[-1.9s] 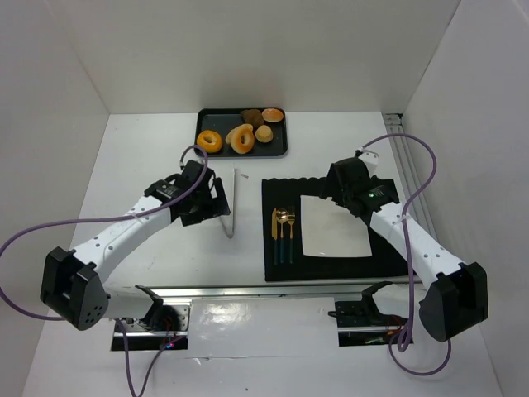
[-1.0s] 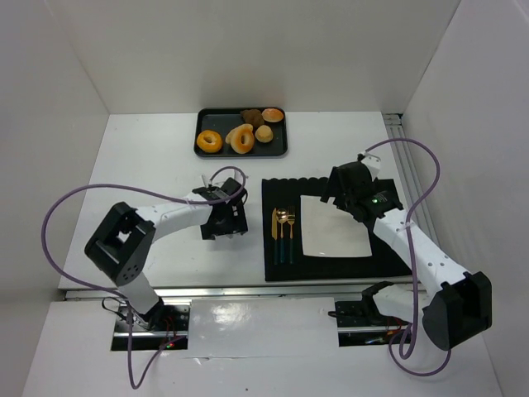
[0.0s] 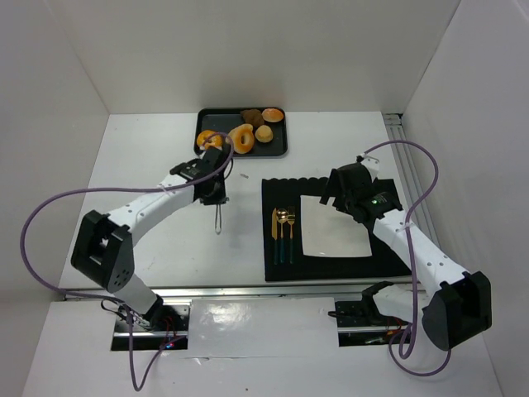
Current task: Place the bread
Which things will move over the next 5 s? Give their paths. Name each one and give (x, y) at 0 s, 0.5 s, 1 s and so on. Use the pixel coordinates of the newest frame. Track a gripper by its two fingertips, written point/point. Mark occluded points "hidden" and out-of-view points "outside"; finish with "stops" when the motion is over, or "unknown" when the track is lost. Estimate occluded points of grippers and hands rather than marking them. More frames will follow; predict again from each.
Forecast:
metal tongs: (218, 197) (229, 155) (229, 153) (227, 154) (248, 160) (284, 202) (306, 220) (313, 210) (305, 201) (292, 192) (269, 166)
pale orange bagel: (242, 141) (242, 141) (242, 141) (245, 141) (275, 138) (321, 189) (343, 210) (349, 206) (347, 201) stops
robot's left gripper: (217, 201)/(221, 201) (214, 162)/(231, 161) (216, 159)/(230, 156) (222, 161)/(230, 159) (228, 147)/(235, 146) (281, 213)/(288, 215) (301, 226)/(308, 229) (307, 210)/(320, 216) (299, 202)/(312, 207) (285, 193)/(297, 196) (249, 170)/(261, 170)
robot's right gripper: (327, 197)/(354, 206) (328, 195)/(355, 205) (329, 194)/(356, 204) (329, 194)/(356, 204) (329, 194)/(356, 204) (352, 171)/(381, 186) (358, 173)/(388, 188) (358, 173)/(387, 188) (356, 173)/(386, 188) (350, 186)/(377, 199) (336, 192)/(358, 202)

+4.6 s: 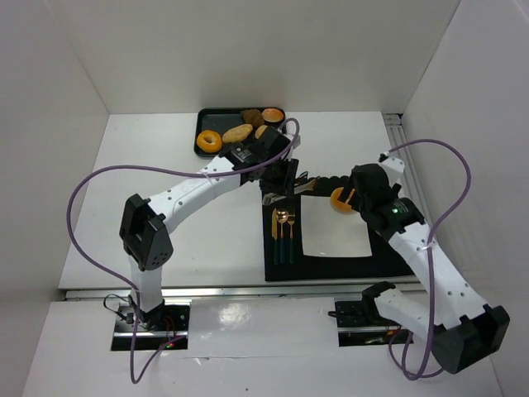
metal tongs: (290, 190) (264, 161) (238, 131) (236, 125) (236, 123) (237, 125) (238, 128) (236, 123) (232, 121) (257, 168) (278, 224)
dark brown croissant: (252, 118) (252, 118) (252, 118) (252, 118) (252, 118) (252, 118) (252, 118) (250, 113) (248, 109) (288, 156) (313, 217)
robot's left gripper: (281, 192)/(293, 195) (238, 158)/(250, 157) (229, 137)/(239, 134) (234, 131)/(243, 128) (229, 130)/(240, 128) (231, 135)/(243, 131) (236, 133)/(243, 131) (233, 129)/(239, 128) (229, 117)/(235, 116) (253, 175)/(259, 176) (275, 231)/(280, 234)
robot's right gripper: (348, 192)/(372, 203) (334, 189)/(356, 198) (329, 183)/(355, 193) (331, 179)/(357, 189) (329, 180)/(356, 190) (328, 180)/(355, 191) (328, 181)/(355, 191) (328, 181)/(355, 191) (328, 181)/(355, 191) (346, 167)/(374, 180) (370, 159)/(399, 177)

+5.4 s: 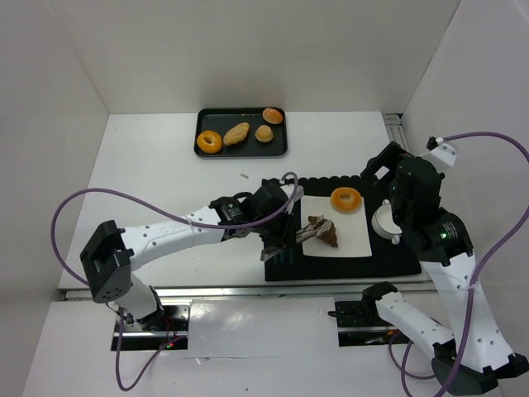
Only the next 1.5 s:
metal tongs: (296, 239) (293, 218) (238, 204) (223, 218)
robot's left gripper: (287, 242)/(296, 246) (284, 222)/(298, 228) (223, 210)/(238, 211) (212, 199)/(238, 196)
robot's right gripper: (372, 160)/(400, 177) (371, 160)/(400, 178) (360, 166)/(389, 182) (351, 168)/(380, 182)

